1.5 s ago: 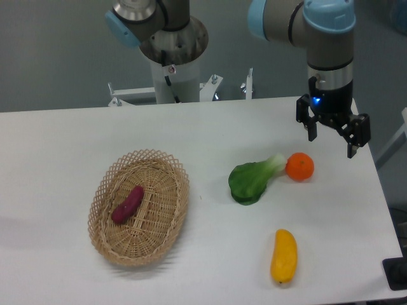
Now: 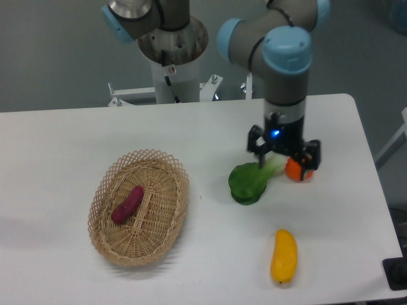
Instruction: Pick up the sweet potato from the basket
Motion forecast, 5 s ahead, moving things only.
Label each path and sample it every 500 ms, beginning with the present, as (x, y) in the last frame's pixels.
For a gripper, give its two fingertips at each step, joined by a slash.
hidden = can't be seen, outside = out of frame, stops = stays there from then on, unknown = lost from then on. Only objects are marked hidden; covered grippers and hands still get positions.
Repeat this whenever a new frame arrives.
gripper: (305, 176)/(266, 165) (238, 202)/(203, 189) (173, 210)/(145, 191) (160, 204)/(135, 184) (151, 204)/(124, 186) (148, 209)/(121, 191) (148, 211)/(122, 194) (145, 211)/(122, 195) (142, 210)/(126, 199) (139, 209)/(128, 201) (140, 209)/(131, 203)

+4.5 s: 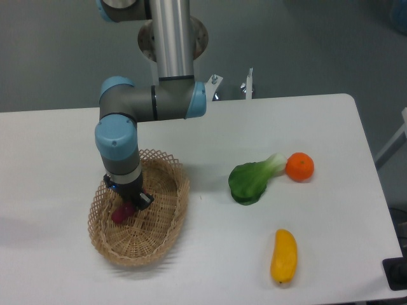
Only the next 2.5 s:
purple sweet potato: (129, 206) (131, 207) (143, 211) (197, 209) (272, 189) (305, 178)
gripper: (139, 209)/(128, 201) (140, 209)/(131, 203) (147, 212)/(138, 207) (210, 213)/(200, 208) (288, 192)/(277, 187) (323, 177)/(312, 172)

